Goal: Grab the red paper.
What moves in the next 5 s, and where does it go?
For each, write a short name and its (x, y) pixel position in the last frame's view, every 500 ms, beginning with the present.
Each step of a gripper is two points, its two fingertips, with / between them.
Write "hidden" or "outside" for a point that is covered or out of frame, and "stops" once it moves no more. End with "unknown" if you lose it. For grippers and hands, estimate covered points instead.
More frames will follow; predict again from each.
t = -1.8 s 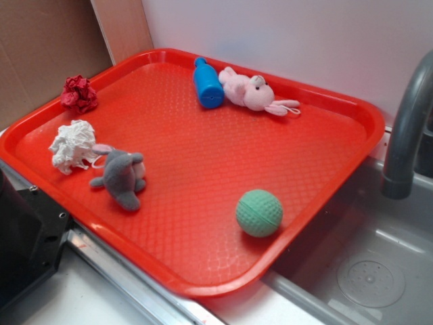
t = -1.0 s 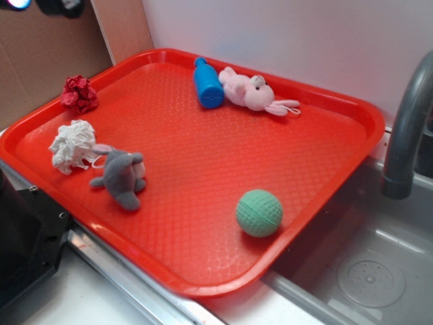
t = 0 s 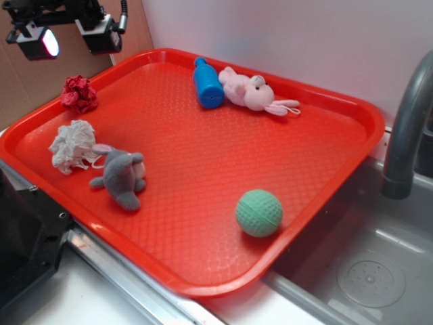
crumpled red paper: (79, 95) (79, 95) (83, 93) (95, 86) (109, 78) (115, 73) (118, 71) (118, 71) (118, 71) (119, 70) (123, 68)
robot's right gripper: (57, 56)/(107, 50) (56, 88)/(105, 81) (61, 113)/(106, 105) (70, 105)/(112, 96) (84, 102)/(113, 96) (93, 100)/(105, 97) (89, 104)/(100, 101) (80, 98)/(92, 96) (79, 84)/(101, 78) (81, 79)/(122, 68) (91, 76)/(131, 64)

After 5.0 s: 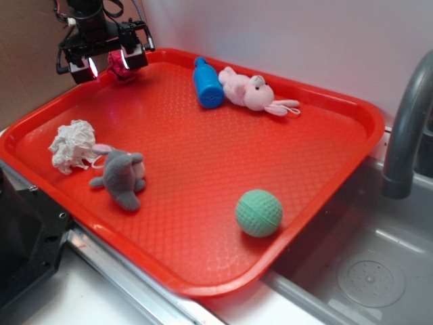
crumpled red paper: (123, 68) (123, 68) (124, 69) (126, 68) (132, 65) (134, 63) (135, 63) (133, 63) (132, 66) (128, 53) (118, 26)
robot's right gripper: (91, 76)/(131, 64) (95, 80)/(135, 68) (101, 78)/(140, 65) (104, 68)/(143, 54) (112, 57)/(149, 41) (114, 63)/(150, 49) (113, 67)/(150, 54) (117, 70)/(147, 61) (118, 72)/(142, 64) (122, 72)/(144, 65) (108, 9)/(133, 1)

